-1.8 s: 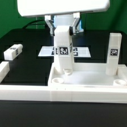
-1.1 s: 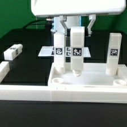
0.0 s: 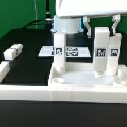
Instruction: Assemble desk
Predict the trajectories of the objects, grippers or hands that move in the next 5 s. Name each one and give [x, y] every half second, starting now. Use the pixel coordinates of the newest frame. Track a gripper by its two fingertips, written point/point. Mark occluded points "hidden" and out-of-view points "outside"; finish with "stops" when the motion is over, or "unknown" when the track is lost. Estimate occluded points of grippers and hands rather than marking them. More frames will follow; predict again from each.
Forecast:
white desk leg: [101, 51] [111, 51] [119, 53] [122, 54] [122, 55] [124, 57] [123, 59] [123, 61] [123, 62] stops
gripper: [94, 36]/[107, 36] [109, 36]/[122, 36] [117, 38]/outside [117, 39]/outside [120, 41]/outside [123, 42]/outside [122, 44]/outside [120, 48]/outside [121, 48]/outside [114, 48]/outside [115, 37]/outside

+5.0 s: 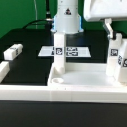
gripper: [115, 37]/outside [115, 37]/outside [112, 43]/outside [113, 46]/outside [117, 47]/outside [121, 46]/outside [119, 46]/outside [119, 46]/outside [113, 44]/outside [109, 45]/outside [112, 47]/outside

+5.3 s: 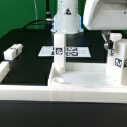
gripper: [112, 48]/outside [112, 49]/outside [118, 48]/outside [117, 48]/outside [117, 48]/outside [117, 47]/outside [119, 48]/outside [117, 47]/outside [113, 45]/outside [112, 47]/outside [112, 48]/outside

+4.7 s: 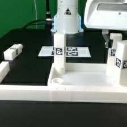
gripper: [112, 47]/outside [112, 48]/outside [113, 49]/outside [118, 49]/outside [118, 48]/outside [117, 49]/outside [120, 48]/outside [120, 48]/outside [115, 46]/outside [111, 47]/outside [112, 49]/outside

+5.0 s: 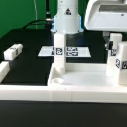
gripper: [112, 49]/outside [113, 50]/outside [119, 50]/outside [119, 50]/outside [118, 49]/outside [120, 49]/outside [121, 49]/outside [115, 47]/outside [110, 49]/outside [110, 51]/outside [110, 53]/outside

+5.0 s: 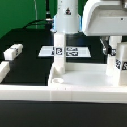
gripper: [110, 53]/outside [113, 53]/outside [117, 53]/outside [117, 52]/outside [119, 52]/outside [121, 52]/outside [124, 52]/outside [121, 50]/outside [117, 51]/outside [114, 52]/outside [112, 53]/outside

